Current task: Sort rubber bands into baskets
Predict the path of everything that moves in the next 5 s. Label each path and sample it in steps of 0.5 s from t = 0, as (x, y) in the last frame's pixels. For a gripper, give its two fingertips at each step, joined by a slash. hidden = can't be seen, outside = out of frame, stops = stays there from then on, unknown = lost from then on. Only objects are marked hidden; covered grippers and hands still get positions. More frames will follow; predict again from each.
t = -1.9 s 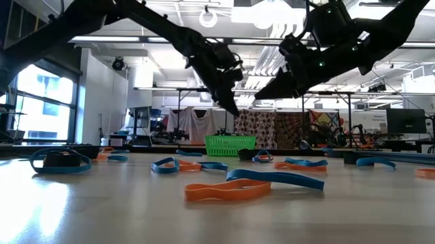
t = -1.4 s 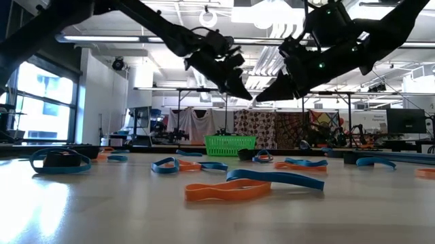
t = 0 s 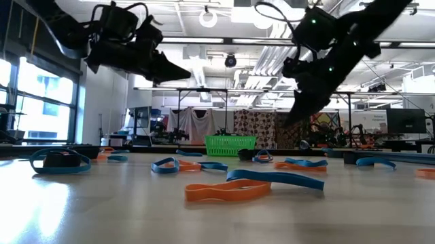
orange rubber band: hidden hidden hidden hidden hidden (339, 144) (303, 112) (266, 79) (244, 56) (244, 47) (224, 49)
robot's left gripper: (190, 74)/(190, 74) (189, 75)/(189, 75) (189, 75)/(189, 75) (189, 75)/(189, 75) (189, 75)/(189, 75) (189, 75)/(189, 75) (192, 73)/(192, 72) (207, 52)/(207, 50) (237, 52)/(237, 51) (242, 40)/(242, 39) (241, 45)/(241, 45)
robot's right gripper: (286, 127)/(286, 127) (330, 118)/(331, 118) (335, 123)/(341, 123) (343, 141)/(349, 140) (351, 164)/(356, 163) (329, 136)/(329, 136) (271, 92)/(271, 92) (244, 52)/(244, 52) (240, 33)/(240, 33) (238, 24)/(238, 24) (240, 30)/(240, 30)

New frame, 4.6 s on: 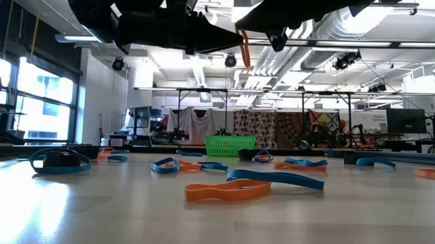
orange rubber band: (243, 45) (219, 50) (195, 55) (122, 36) hidden hidden hidden hidden hidden hidden hidden
robot's left gripper: (242, 40)/(242, 39) (240, 48)/(240, 48) (208, 51)/(208, 51) (137, 28)/(137, 28) (31, 23)/(31, 23) outside outside outside outside outside outside
robot's right gripper: (239, 25)/(239, 25) (241, 33)/(241, 34) (245, 48)/(246, 54) (251, 66)/(251, 66) (252, 66)/(252, 66) (253, 68)/(253, 68) (255, 71)/(255, 71) (256, 72)/(256, 72) (257, 73)/(257, 73) (258, 75)/(258, 75) (260, 77)/(260, 77)

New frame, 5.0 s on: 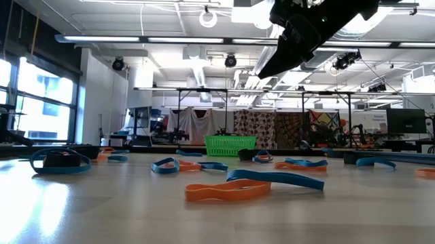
blue rubber band: (165, 165) (165, 165) (165, 165) (165, 165) (165, 165) (165, 165) (165, 166) (175, 135) (192, 117) (211, 92) (218, 81)
robot's left gripper: outside outside (109, 86)/(109, 86) (132, 122)/(132, 122) (151, 143)/(150, 142) (166, 159)/(162, 156) (164, 165)/(162, 164) (169, 129)/(169, 129) (194, 105)/(194, 105) (207, 85)/(207, 85) (212, 74)/(212, 74)
robot's right gripper: (260, 77)/(260, 77) (260, 77)/(260, 77) (261, 79)/(261, 79) (268, 85)/(268, 85) (265, 83)/(265, 83) (265, 83)/(265, 83) (265, 83)/(265, 83) (265, 82)/(265, 82) (243, 80)/(244, 82) (220, 89)/(224, 92) (223, 92)/(224, 92)

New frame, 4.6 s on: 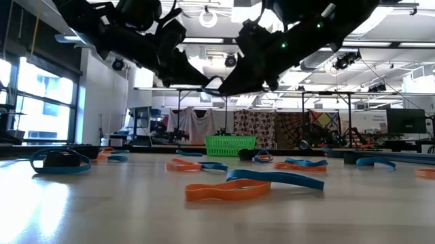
blue rubber band: (214, 86) (219, 79) (239, 65) (300, 56) hidden hidden hidden hidden hidden hidden hidden
robot's left gripper: (208, 82)/(208, 82) (212, 73)/(212, 72) (215, 61)/(216, 56) (213, 56)/(214, 49) (213, 55)/(214, 48) (214, 50)/(214, 43) (214, 50)/(214, 43) (213, 51)/(214, 44) (191, 49)/(191, 47) (139, 66)/(139, 66) (98, 90)/(95, 88)
robot's right gripper: (220, 91)/(225, 93) (224, 92)/(224, 92) (243, 69)/(243, 69) (305, 61)/(305, 61) outside outside outside outside outside (371, 93)/(371, 93) (304, 108)/(304, 108)

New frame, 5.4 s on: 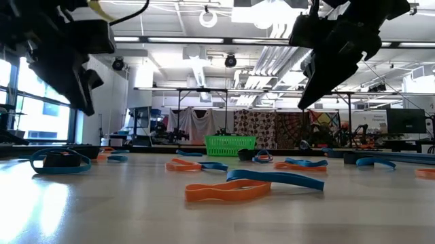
robot's left gripper: (89, 116)/(82, 112) (77, 148)/(66, 147) (69, 156)/(61, 156) (71, 125)/(71, 125) outside outside outside outside outside outside (41, 45)/(40, 45)
robot's right gripper: (301, 107)/(301, 107) (299, 107)/(299, 107) (298, 107)/(298, 107) (297, 106)/(297, 106) (295, 105)/(295, 105) (291, 102)/(291, 102) stops

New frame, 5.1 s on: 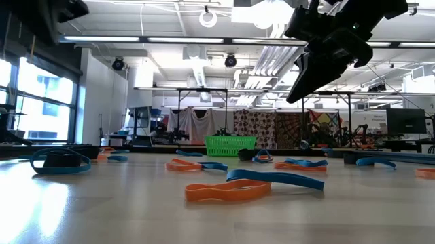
blue rubber band: (118, 158) (118, 158) (118, 158) (118, 158) (118, 158) (118, 158) (118, 158) (118, 158) (118, 158) (137, 145) (169, 123)
robot's left gripper: (59, 49)/(59, 49) (96, 94)/(96, 94) (101, 126)/(101, 126) (99, 147)/(98, 148) (96, 156)/(94, 157) (96, 155)/(94, 156) (107, 150)/(106, 151) (120, 149)/(117, 149) (124, 149)/(121, 149) (117, 161)/(114, 161) (160, 122)/(160, 122)
robot's right gripper: (289, 101)/(289, 101) (287, 100)/(287, 100) (286, 98)/(286, 98) (286, 98)/(286, 98) (286, 98)/(286, 98) (286, 98)/(286, 98) (286, 98)/(286, 98) (286, 98)/(286, 98) (286, 98)/(286, 98) (286, 98)/(286, 98) (275, 89)/(275, 89)

